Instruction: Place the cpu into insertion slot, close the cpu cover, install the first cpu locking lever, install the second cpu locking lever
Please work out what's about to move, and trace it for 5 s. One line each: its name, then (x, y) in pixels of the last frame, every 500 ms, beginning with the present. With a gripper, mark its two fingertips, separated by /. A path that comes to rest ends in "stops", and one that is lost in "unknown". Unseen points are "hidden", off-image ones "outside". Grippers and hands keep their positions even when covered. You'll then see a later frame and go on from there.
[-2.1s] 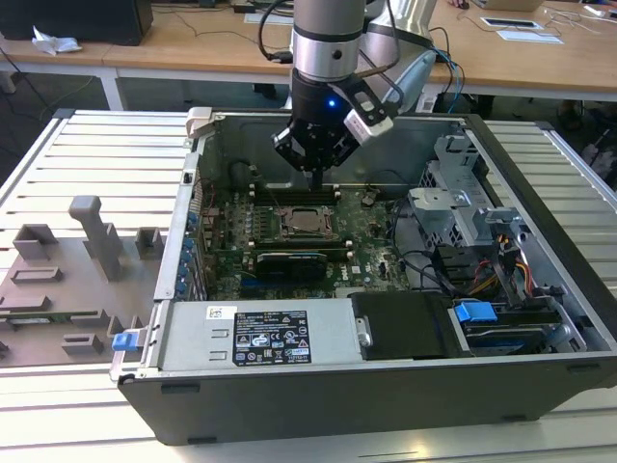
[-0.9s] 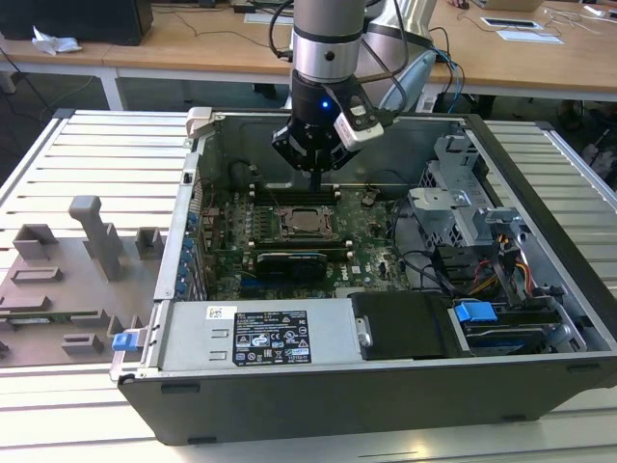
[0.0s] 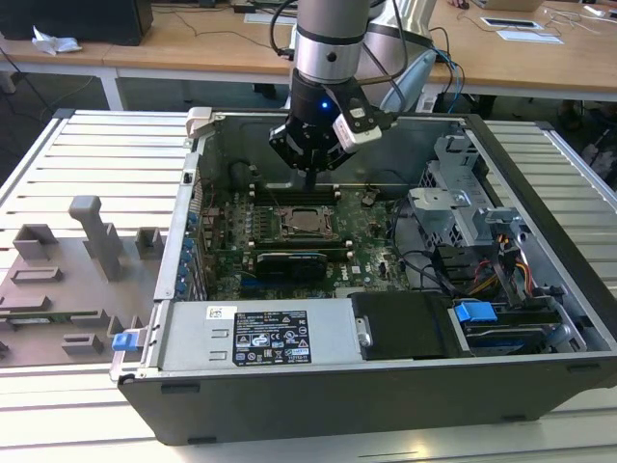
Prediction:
gripper: (309, 190)/(309, 190) (307, 188)/(307, 188) (307, 185)/(307, 185) (305, 185)/(305, 184) (298, 185)/(298, 184) (292, 184)/(292, 184) (283, 184)/(283, 184) (276, 184)/(276, 184) (271, 184)/(271, 184) (268, 185)/(268, 185) (263, 187)/(262, 187)

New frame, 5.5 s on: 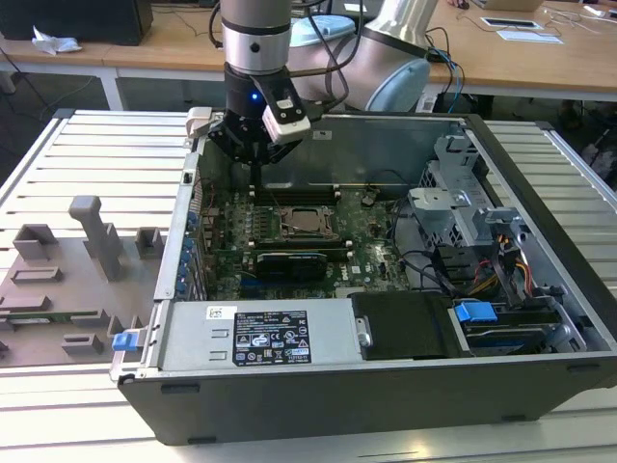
metal cpu locking lever: (272, 196) (272, 196) (272, 196) (275, 195) (277, 194) (280, 194) (288, 196) (295, 197) stops
gripper: (256, 184)/(256, 184) (253, 181)/(253, 181) (254, 181)/(254, 181) (259, 181)/(259, 181) (266, 181)/(265, 181) (271, 181)/(271, 181) (277, 181)/(277, 181) (283, 181)/(283, 181) (289, 181)/(288, 181) (295, 182)/(294, 182) (301, 182)/(301, 182)

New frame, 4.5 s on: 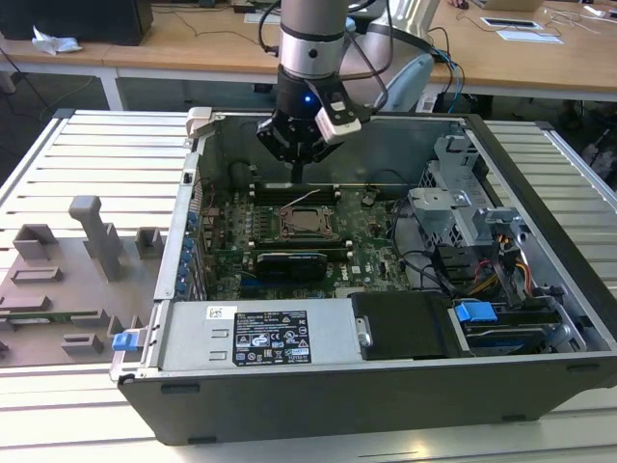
gripper: (295, 182)/(294, 182) (301, 182)/(301, 182) (302, 185)/(301, 185) (301, 190)/(301, 190) (296, 193)/(295, 193) (296, 196)/(295, 196) (301, 197)/(301, 197) (307, 200)/(306, 200) (310, 203)/(310, 203) (315, 205)/(314, 205) (315, 207)/(315, 207)

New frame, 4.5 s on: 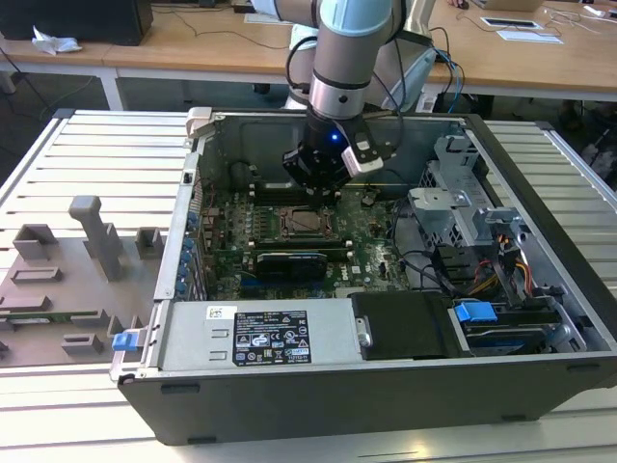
gripper: (315, 205)/(314, 205) (315, 207)/(315, 207) (315, 208)/(315, 208) (315, 209)/(315, 209) (315, 210)/(315, 210) (315, 208)/(315, 208) (309, 205)/(309, 205) (302, 202)/(302, 202) (309, 202)/(309, 202) (313, 203)/(313, 203) (313, 204)/(313, 204)

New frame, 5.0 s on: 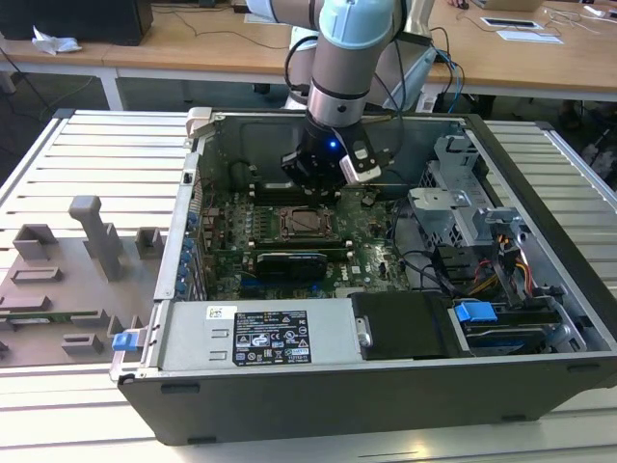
gripper: (313, 204)/(313, 204) (314, 204)/(313, 204) (314, 208)/(313, 208) (314, 208)/(313, 208) (314, 205)/(313, 205) (314, 205)/(313, 205) (314, 212)/(313, 212) (313, 218)/(313, 218) (313, 218)/(313, 218) (314, 215)/(313, 215) (314, 213)/(314, 213)

